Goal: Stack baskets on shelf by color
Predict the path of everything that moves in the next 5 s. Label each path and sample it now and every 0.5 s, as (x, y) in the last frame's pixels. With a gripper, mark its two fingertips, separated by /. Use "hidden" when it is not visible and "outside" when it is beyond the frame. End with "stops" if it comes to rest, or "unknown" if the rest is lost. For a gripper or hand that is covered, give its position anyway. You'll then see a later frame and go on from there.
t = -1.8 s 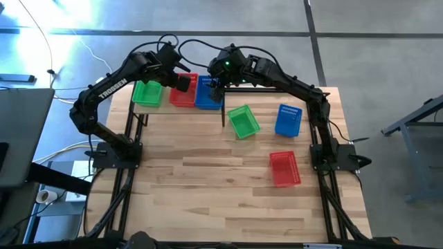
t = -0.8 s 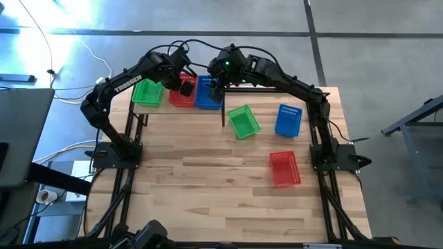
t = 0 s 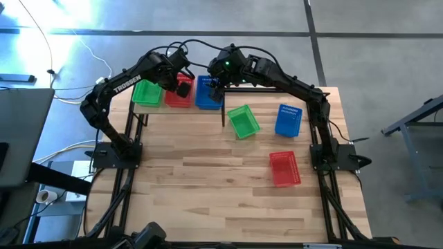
robot's left gripper: (170, 87)/(171, 87) (172, 85)/(173, 85) (175, 88)/(176, 89) (179, 108)/(179, 108) (179, 120)/(179, 120) (179, 119)/(179, 119) (175, 117)/(175, 118) (174, 114)/(174, 114) (174, 115)/(175, 115) (174, 114)/(175, 115) (175, 113)/(178, 118)
robot's right gripper: (206, 84)/(209, 78) (207, 84)/(209, 78) (216, 94)/(219, 88) (232, 103)/(236, 98) (241, 102)/(246, 97) (253, 108)/(258, 104) (248, 110)/(253, 106) (249, 112)/(256, 108) (254, 115)/(261, 111) (252, 115)/(259, 112) (250, 121)/(257, 117)

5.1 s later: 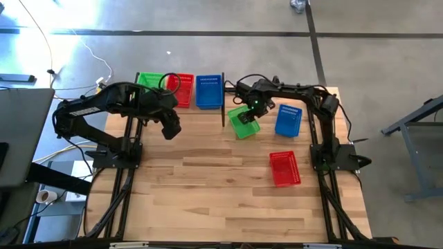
green plastic basket: (244, 122) (250, 121) (253, 114) (246, 116) (222, 131) (210, 147) (208, 159) stops
robot's left gripper: (176, 113)/(179, 118) (176, 113)/(179, 118) (177, 113)/(180, 118) (177, 113)/(181, 118) (177, 113)/(181, 118) (177, 119)/(181, 124) (177, 120)/(181, 124) (178, 120)/(181, 125) (178, 120)/(181, 125) (179, 120)/(183, 125) (188, 130)/(193, 133)
robot's right gripper: (251, 122)/(257, 119) (260, 120)/(261, 120) (264, 111)/(264, 111) (260, 114)/(260, 114) (234, 131)/(234, 131) (221, 147)/(221, 147) (219, 160)/(219, 160) (218, 162)/(219, 162) (217, 162)/(221, 161) (229, 141)/(233, 140) (247, 110)/(251, 108)

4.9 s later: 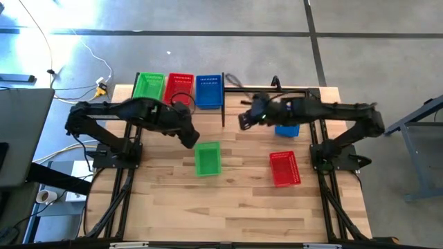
green plastic basket: (208, 159) (208, 159) (208, 159) (208, 159) (208, 159) (208, 159) (209, 159) (204, 156) (188, 141) (167, 107) (152, 83)
robot's left gripper: (186, 127)/(191, 131) (201, 140)/(207, 143) (212, 152)/(217, 154) (216, 156)/(222, 157) (217, 159)/(223, 161) (217, 163)/(220, 165) (218, 167)/(218, 167) (213, 165)/(214, 165) (196, 148)/(196, 148) (177, 112)/(177, 112) (159, 82)/(159, 82)
robot's right gripper: (243, 115)/(248, 113) (254, 99)/(258, 97) (257, 102)/(260, 99) stops

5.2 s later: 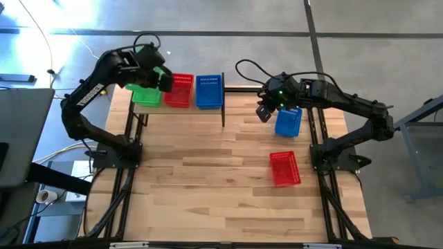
green plastic basket: (146, 73) (150, 76) (153, 78) (152, 74) (159, 79) (158, 80) (154, 72) (153, 68) (149, 68) (149, 73) (149, 78)
robot's left gripper: (155, 80)/(155, 80) (161, 83)/(161, 83) (165, 82)/(165, 82) (162, 77)/(162, 77) (172, 85)/(172, 85) (172, 87)/(172, 87) (165, 80)/(165, 80) (165, 78)/(165, 78) (161, 74)/(161, 74) (160, 81)/(160, 81) (160, 83)/(163, 84)

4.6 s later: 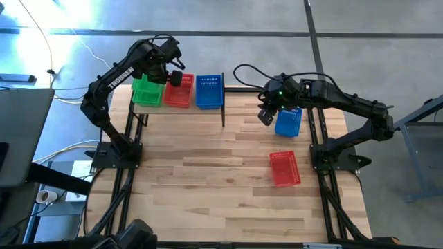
green plastic basket: (149, 74) (150, 79) (150, 83) (150, 83) (150, 83) (150, 83) (150, 83) (151, 84) (152, 84) stops
robot's left gripper: (160, 82)/(160, 82) (159, 83)/(164, 84) (159, 77)/(164, 78) (164, 56)/(168, 59) (158, 65)/(162, 68) (154, 61)/(157, 64) (152, 60)/(154, 64) (157, 64)/(159, 67) (158, 64)/(160, 68) (158, 64)/(160, 67) (158, 64)/(158, 65)
robot's right gripper: (258, 106)/(261, 102) (258, 106)/(261, 102) (258, 106)/(261, 102) (258, 106)/(261, 102) (254, 102)/(257, 99) (246, 94)/(249, 90) stops

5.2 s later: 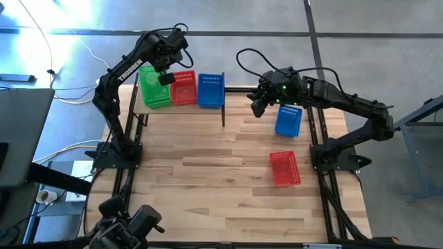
robot's left gripper: (159, 65)/(159, 65) (157, 64)/(157, 64) (156, 63)/(156, 63) (158, 67)/(158, 67) (163, 71)/(163, 71) (165, 73)/(165, 73) (165, 72)/(165, 73) (161, 69)/(163, 73) (164, 69)/(165, 74) (166, 77)/(169, 80) (158, 92)/(160, 93)
robot's right gripper: (247, 95)/(250, 92) (249, 98)/(252, 94) (249, 98)/(252, 94) (249, 98)/(252, 94) (252, 101)/(255, 97) stops

